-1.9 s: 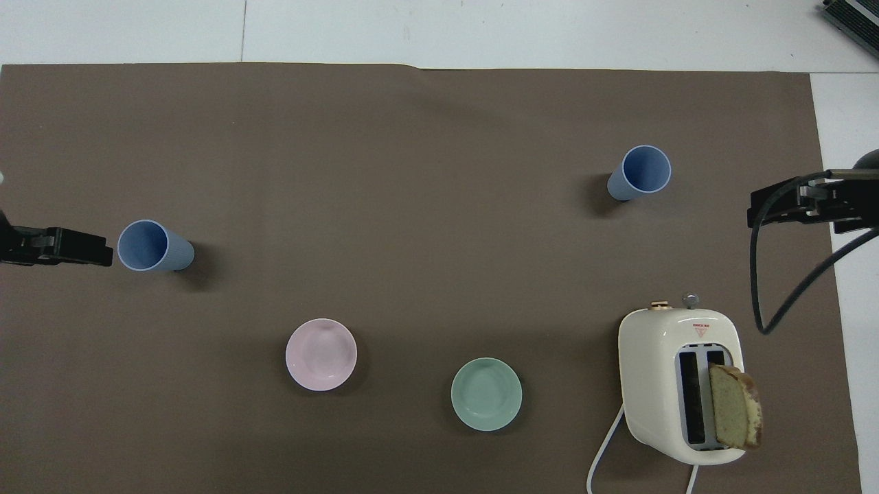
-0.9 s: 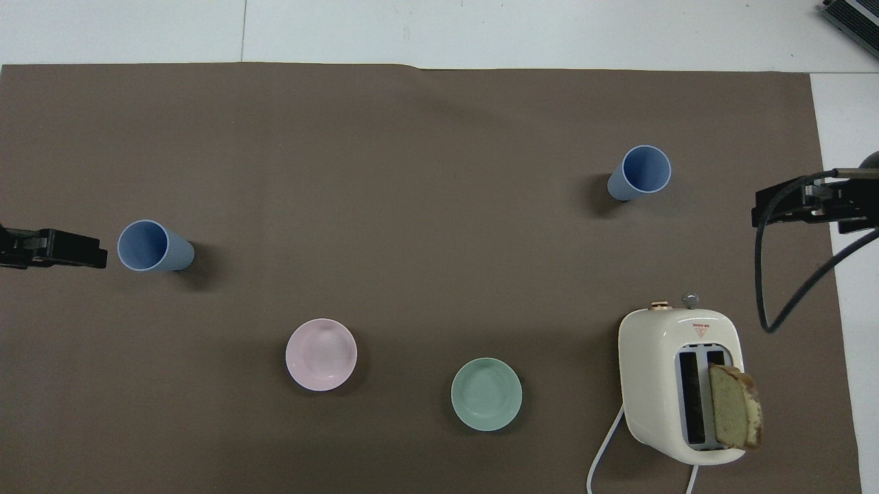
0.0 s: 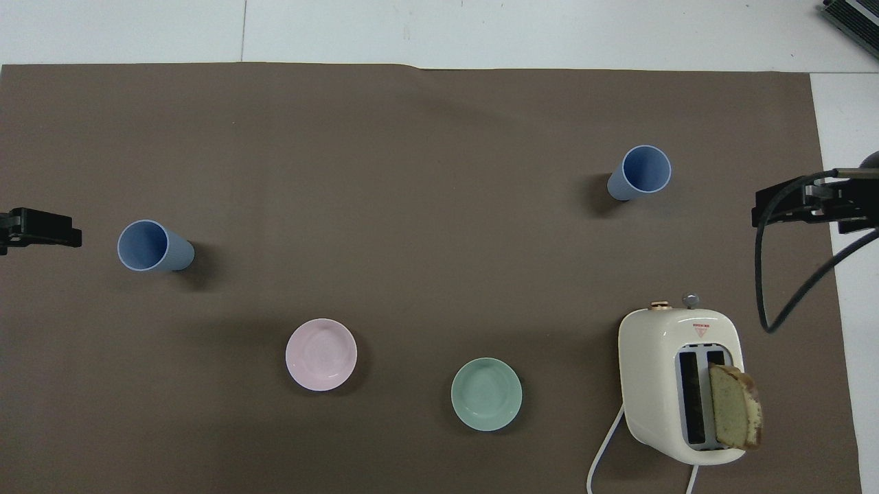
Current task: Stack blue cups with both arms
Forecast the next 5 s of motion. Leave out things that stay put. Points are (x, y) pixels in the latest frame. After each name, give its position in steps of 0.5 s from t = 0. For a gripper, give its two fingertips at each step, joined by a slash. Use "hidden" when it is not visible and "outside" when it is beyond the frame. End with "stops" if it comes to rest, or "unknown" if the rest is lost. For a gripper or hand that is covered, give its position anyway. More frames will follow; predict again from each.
blue cup: (154, 247) (154, 247) (154, 247) (154, 247) (154, 247) (154, 250) (152, 259) (173, 241) (247, 224) (358, 224) (409, 225)
robot's left gripper: (69, 239)/outside (83, 230)/(19, 241) (114, 243)/(57, 254) (136, 259)/(83, 270) (141, 261)/(88, 271) (137, 263)/(101, 270) (125, 265)/(121, 266) (132, 246)/(128, 247) (226, 228)/(223, 229) (336, 239)/(333, 241) (397, 234)/(394, 235)

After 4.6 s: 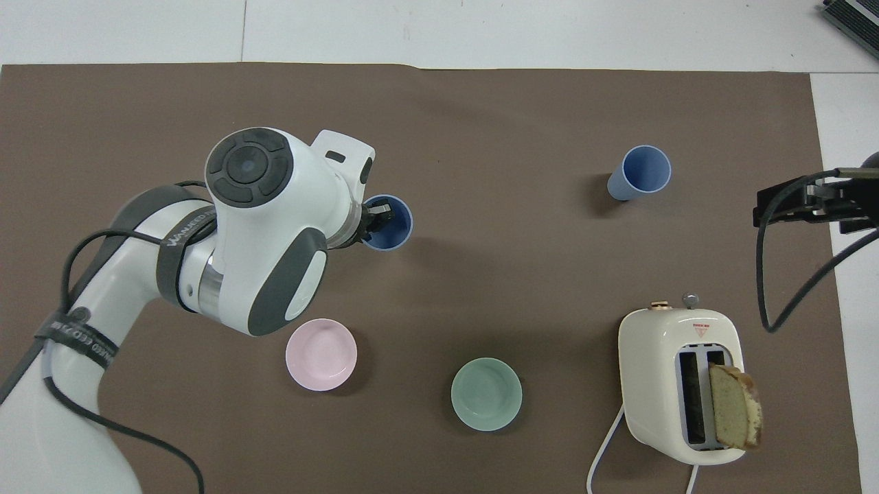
blue cup: (386, 224) (417, 226) (433, 231) stops
robot's left gripper: (361, 235)/(358, 236) (398, 235)/(395, 236) (413, 241)/(411, 243) (410, 242)/(407, 243) (422, 236)/(393, 248) (371, 210)/(317, 231) (233, 207)/(169, 222) (127, 228)/(60, 229) (76, 251)/outside (72, 251)/outside (69, 251)/outside
robot's right gripper: (840, 223)/(758, 218) (844, 223)/(762, 217) (846, 224)/(764, 217) (846, 224)/(764, 217) (846, 216)/(765, 209) (846, 215)/(764, 209) (816, 196)/(740, 191) (772, 162)/(707, 159) (730, 152)/(673, 149) (712, 153)/(658, 151) (695, 165)/(645, 164)

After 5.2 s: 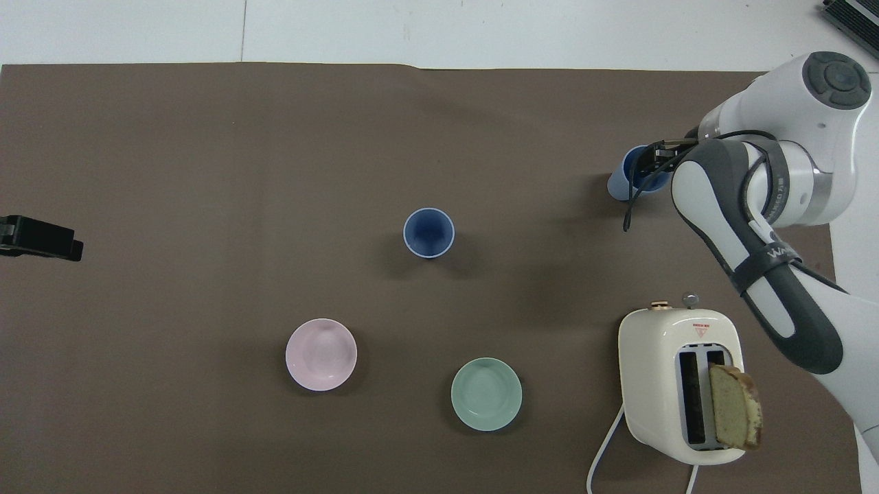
blue cup: (640, 173) (640, 173) (647, 173) (553, 181) (462, 205) (430, 209) (426, 209) (427, 220) (428, 230) stops
robot's right gripper: (688, 172)/(642, 172) (667, 174)/(659, 174) (672, 172)/(669, 172) (591, 177)/(588, 177) (482, 211)/(479, 211) (455, 213)/(452, 213) (453, 210)/(450, 210) (456, 221)/(453, 221) (469, 223)/(445, 222) (504, 212)/(446, 208) (696, 203)/(628, 188)

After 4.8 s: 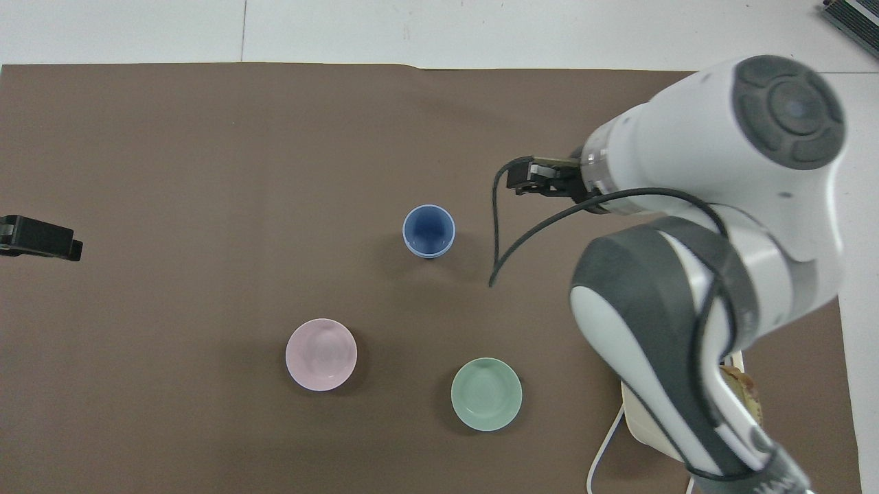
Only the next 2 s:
robot's right gripper: (588, 199)/(525, 188) (799, 223)/(726, 206) outside/(795, 222) (862, 245)/(775, 232) (859, 244)/(773, 231)

